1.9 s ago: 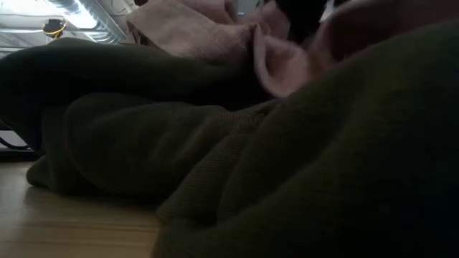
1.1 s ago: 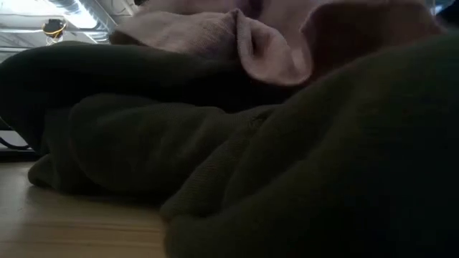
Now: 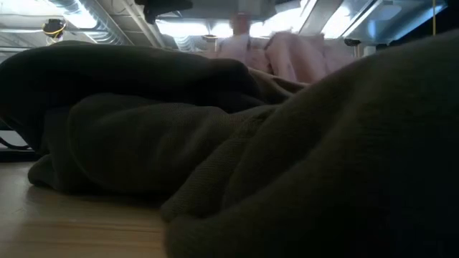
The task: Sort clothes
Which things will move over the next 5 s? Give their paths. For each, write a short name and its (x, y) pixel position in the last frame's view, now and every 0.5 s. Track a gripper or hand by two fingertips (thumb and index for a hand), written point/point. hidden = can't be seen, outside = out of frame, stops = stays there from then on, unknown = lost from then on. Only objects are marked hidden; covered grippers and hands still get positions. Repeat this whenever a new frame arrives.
pink garment: (280, 66) (277, 65) (276, 64) (276, 64) (265, 57) (262, 57) (261, 57) (258, 55) (249, 44) (239, 42) (235, 46)
left gripper: (193, 6)/(190, 1) (193, 6)/(190, 1) (193, 6)/(190, 1) (192, 9)/(192, 1) (192, 9)/(192, 1) (192, 11)/(192, 2) (189, 15)/(190, 6) stops
right gripper: outside outside (318, 52)/(323, 10) (337, 90)/(351, 93) (268, 42)/(277, 44) (258, 31)/(244, 16) outside (325, 94)/(341, 97) (281, 42)/(291, 44) (262, 21)/(263, 12) (277, 44)/(274, 29)

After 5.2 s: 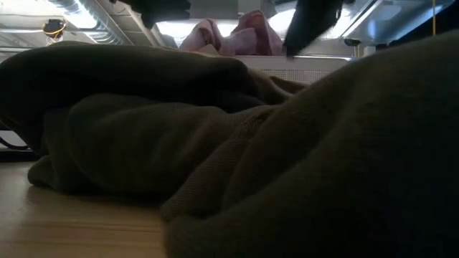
pink garment: (235, 47) (235, 47) (235, 47) (235, 47) (237, 52) (238, 52) (240, 61) (240, 68) hidden hidden hidden
tan garment: (269, 108) (269, 108) hidden (273, 58) (310, 40) (318, 27) (282, 28) (275, 47) (273, 52) (268, 53) (264, 54)
right gripper: (288, 59)/(284, 46) (273, 104)/(291, 106) (281, 100)/(291, 102) (288, 61)/(297, 63) outside outside outside (264, 19)/(261, 9) outside outside outside

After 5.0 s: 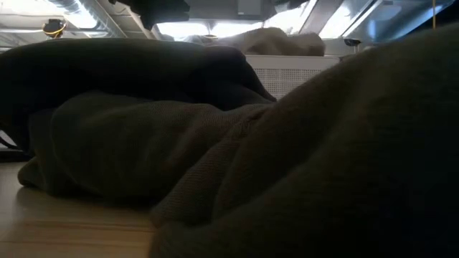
tan garment: (264, 54) (264, 55) (264, 57) (267, 56) (271, 58) (272, 67) (269, 82) stops
right gripper: outside (347, 70)/(359, 72) (347, 78)/(357, 78) (330, 54)/(337, 54) (286, 37)/(292, 37) (242, 52)/(250, 52) (233, 86)/(241, 87) outside outside (231, 59)/(223, 35) (236, 102)/(228, 85)

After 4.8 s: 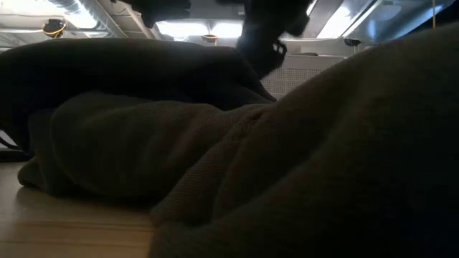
dark green sweater: (252, 143) (268, 149) (284, 155) (295, 149) (304, 141) (314, 132) (314, 131) (313, 133) stops
left gripper: (190, 14)/(191, 4) (190, 15)/(191, 5) (190, 15)/(191, 5) (190, 15)/(191, 5) (190, 15)/(191, 5) (190, 15)/(191, 5) (189, 18)/(189, 8) (187, 23)/(186, 13) (181, 34)/(181, 24) (185, 28)/(184, 19) (185, 26)/(185, 17)
right gripper: (233, 95)/(221, 73) (240, 114)/(238, 103) (247, 134)/(255, 133) (244, 101)/(254, 102) (239, 55)/(249, 56) (234, 9)/(243, 9) outside outside (317, 12)/(313, 0) (303, 101)/(315, 95) (285, 143)/(298, 142)
human hand: outside outside outside outside outside outside outside (62, 105)/(73, 118) (119, 106)/(126, 119) outside outside

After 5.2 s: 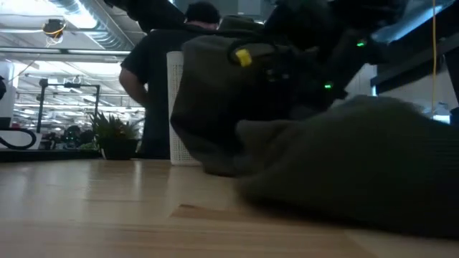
dark green sweater: (310, 136) (295, 135) (281, 134) (267, 125) (260, 87) (255, 57) hidden hidden hidden hidden hidden
left gripper: (185, 27)/(185, 17) (185, 26)/(185, 16) (185, 25)/(185, 16) (185, 24)/(185, 14) (187, 21)/(187, 12) (187, 18)/(187, 9) (182, 12)/(181, 6) (177, 5)/(175, 2) (174, 2)/(171, 0) (175, 9)/(172, 1) (169, 10)/(166, 1)
right gripper: (276, 147)/(287, 149) outside outside outside outside (257, 34)/(265, 36) outside outside outside (330, 46)/(333, 32) (334, 49)/(339, 35)

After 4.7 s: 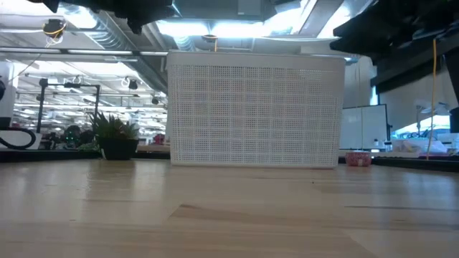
left gripper: (175, 12)/(173, 1) (164, 9)/(161, 0) (146, 44)/(139, 33) (136, 49)/(130, 37) (133, 56)/(127, 45) (130, 64)/(124, 53) (128, 70)/(121, 59) stops
right gripper: (330, 46)/(333, 32) (337, 52)/(344, 37) (348, 64)/(356, 52) (356, 66)/(364, 53) (356, 67)/(362, 55) (357, 68)/(361, 57) (358, 71)/(358, 60) stops

